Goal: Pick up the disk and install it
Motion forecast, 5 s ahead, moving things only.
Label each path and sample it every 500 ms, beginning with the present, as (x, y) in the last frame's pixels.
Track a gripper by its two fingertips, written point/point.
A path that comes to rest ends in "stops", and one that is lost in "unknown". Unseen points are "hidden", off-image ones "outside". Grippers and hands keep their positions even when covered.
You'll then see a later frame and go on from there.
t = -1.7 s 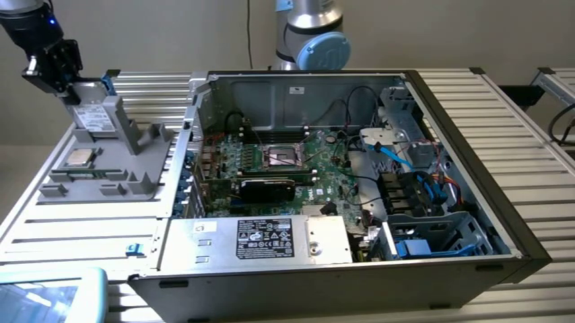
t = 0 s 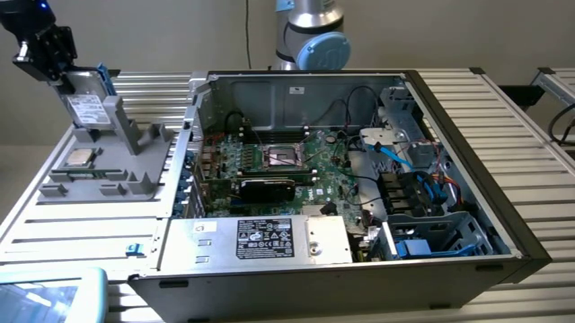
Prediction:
hard disk in blue caddy: (89, 99) (87, 96) (86, 93) (83, 86) (78, 78) (75, 67) (74, 57) (75, 49) (78, 46) (81, 42) (84, 39)
gripper: (78, 90)/(72, 98) (77, 87)/(70, 95) (75, 85)/(68, 93) (72, 79)/(65, 87) (67, 69)/(60, 76) (63, 58)/(55, 65) (61, 46)/(53, 53) (63, 37)/(55, 44) (68, 33)/(60, 40) (70, 29)/(62, 36) (73, 25)/(64, 33)

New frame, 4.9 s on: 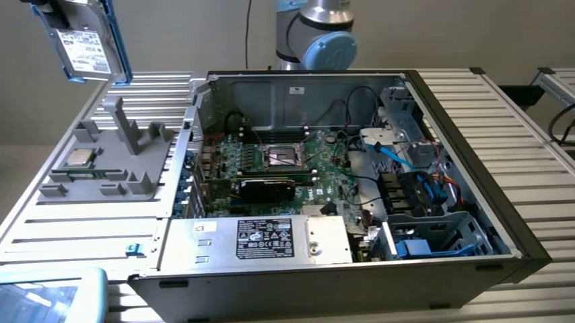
hard disk in blue caddy: (84, 39) (84, 37) (83, 34) (84, 28) (89, 24) (97, 22) (110, 23) (123, 24) (137, 26) (152, 26) (165, 27)
gripper: (72, 26)/(64, 33) (72, 23)/(63, 31) (69, 20)/(60, 28) (69, 12)/(59, 19) (71, 4)/(61, 11) (81, 4)/(72, 11) (94, 5)/(85, 12) (107, 5)/(98, 13) (121, 5)/(113, 14) (135, 5)/(128, 13) (149, 5)/(143, 14)

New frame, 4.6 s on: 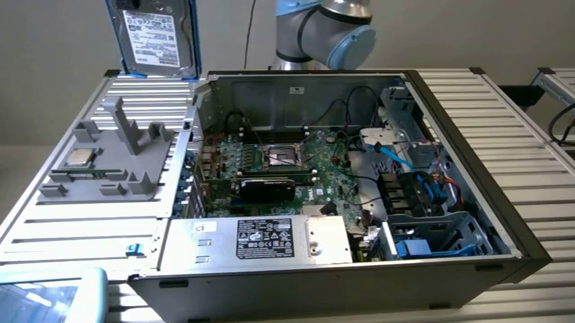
hard disk in blue caddy: (155, 26) (167, 27) (179, 30) (190, 33) (206, 35) (221, 37) (237, 38) (252, 40) (261, 43) (270, 47) (277, 50)
gripper: (138, 5)/(131, 13) (152, 6)/(145, 14) (162, 7)/(156, 16) (173, 10)/(167, 19) (188, 11)/(183, 20) (206, 10)/(202, 20) (222, 12)/(218, 22) (234, 15)/(231, 26) (244, 18)/(242, 28) (251, 21)/(249, 31) (259, 24)/(258, 35)

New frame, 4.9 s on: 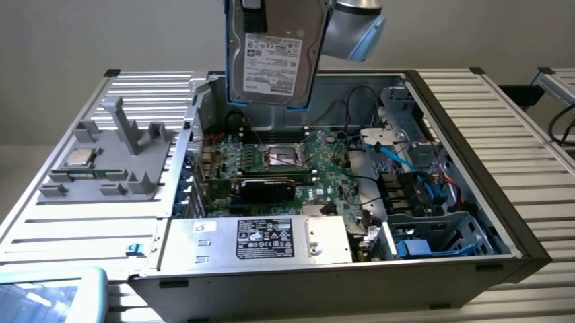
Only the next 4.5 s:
hard disk in blue caddy: (276, 49) (283, 52) (290, 54) (300, 54) (310, 55) (321, 55) (333, 55) (344, 55) (354, 60) (360, 65)
gripper: (257, 24)/(256, 34) (265, 26)/(264, 36) (272, 27)/(271, 37) (279, 27)/(279, 38) (290, 27)/(291, 38) (290, 27)/(291, 38) (306, 26)/(308, 37) (324, 27)/(327, 37) (334, 33)/(338, 44) (346, 38)/(350, 51)

